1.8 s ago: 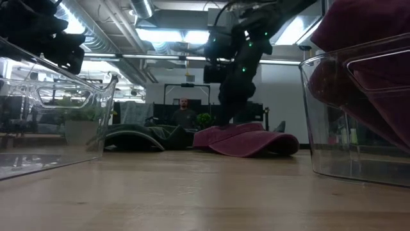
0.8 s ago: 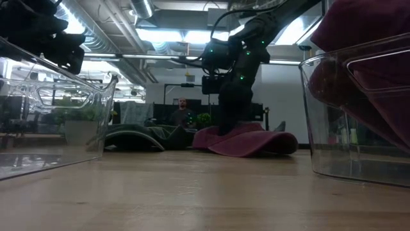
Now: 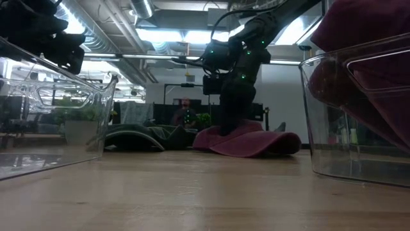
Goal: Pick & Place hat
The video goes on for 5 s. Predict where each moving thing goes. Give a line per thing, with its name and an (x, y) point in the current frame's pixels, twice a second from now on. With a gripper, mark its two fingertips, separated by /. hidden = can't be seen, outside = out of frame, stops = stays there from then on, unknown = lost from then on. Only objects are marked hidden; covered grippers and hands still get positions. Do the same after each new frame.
maroon baseball cap: (246, 139) (243, 132) (236, 113) (237, 85) (240, 62) (250, 44) (253, 19) hidden hidden hidden hidden
green baseball cap: (249, 137) (247, 136) (240, 131) (239, 121) (240, 113) (246, 136) (248, 142) stops
robot's right gripper: (224, 133)/(224, 133) (221, 116)/(221, 116) (216, 89)/(216, 89) (216, 61)/(216, 61) (221, 34)/(221, 35) (223, 16)/(223, 17) outside outside outside outside outside

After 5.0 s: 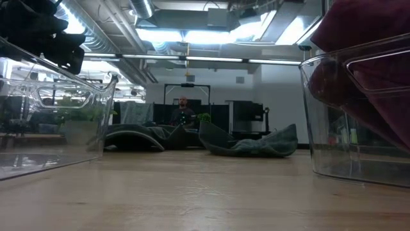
maroon baseball cap: hidden hidden hidden hidden (362, 13) (371, 17) (375, 19) (377, 20) (379, 21) (381, 22) (388, 26)
clear plastic bin: (372, 114) (372, 114) (372, 114) (369, 115) (361, 115) stops
pile of maroon caps: (373, 71) (373, 71) (373, 71) (369, 73) (362, 76) (359, 78) stops
robot's right gripper: outside outside outside outside (329, 2)/(329, 3) outside outside outside outside outside (370, 2)/(368, 2)

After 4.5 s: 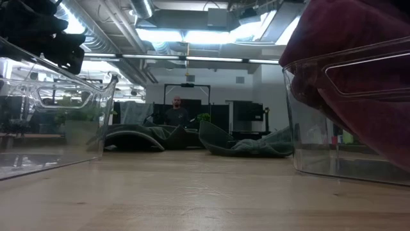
maroon baseball cap: (381, 22) (388, 26) (391, 29) (391, 32) (391, 32) (391, 32) (391, 32) (391, 32) (391, 32) (391, 32) (394, 45)
clear plastic bin: (359, 116) (359, 116) (359, 116) (359, 116) (359, 116) (359, 116) (359, 116) (359, 116) (359, 116) (359, 116) (373, 119)
pile of maroon caps: (359, 78) (360, 80) (361, 80) (364, 81) (362, 80) (361, 81) (360, 81) (360, 81) (360, 81) (360, 81) (372, 91)
robot's right gripper: outside (370, 2)/(368, 2) outside/(408, 22) outside outside outside outside outside outside outside outside

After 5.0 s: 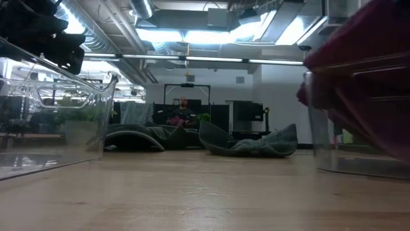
maroon baseball cap: (394, 45) (390, 61) (385, 75) (382, 75) stops
clear plastic bin: (373, 119) (378, 122) (379, 125) stops
pile of maroon caps: (372, 91) (376, 103) (377, 113) stops

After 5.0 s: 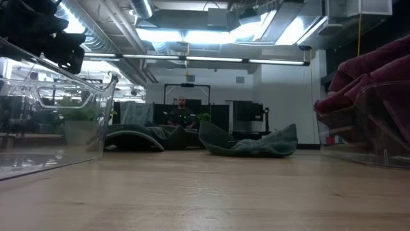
dark green baseball cap: (131, 137) (131, 137) (131, 137) (131, 137) (131, 137) (131, 137) (131, 138) (131, 138) (131, 139) (132, 130) (134, 121)
green baseball cap: (178, 137) (178, 137) (178, 137) (178, 137) (178, 137) (178, 137) (178, 137) (178, 137) (178, 137) (177, 133) (176, 129)
robot's left gripper: (83, 37)/(68, 25) (83, 37)/(68, 25) (88, 31)/(74, 18) (79, 19)/outside (93, 27)/(82, 14) (117, 37)/(109, 31) (124, 87)/(119, 88) (127, 122)/(125, 125) (131, 133)/(129, 135) (129, 134)/(128, 135) (127, 133)/(127, 133)

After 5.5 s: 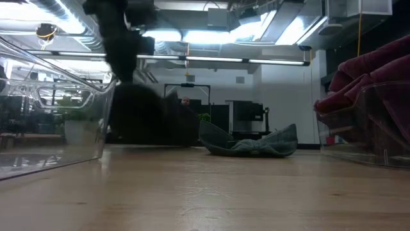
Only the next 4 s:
dark green baseball cap: (136, 112) (149, 88) (151, 68) (138, 49) (84, 33) (26, 37) (13, 46) (22, 54) (32, 61)
green baseball cap: (174, 125) (175, 122) (174, 129) (173, 137) stops
robot's left gripper: (133, 95)/(133, 95) (155, 65)/(155, 65) (154, 56)/(154, 56) (147, 31)/(147, 31) (91, 4)/(91, 4) outside outside outside (9, 33)/(13, 33)

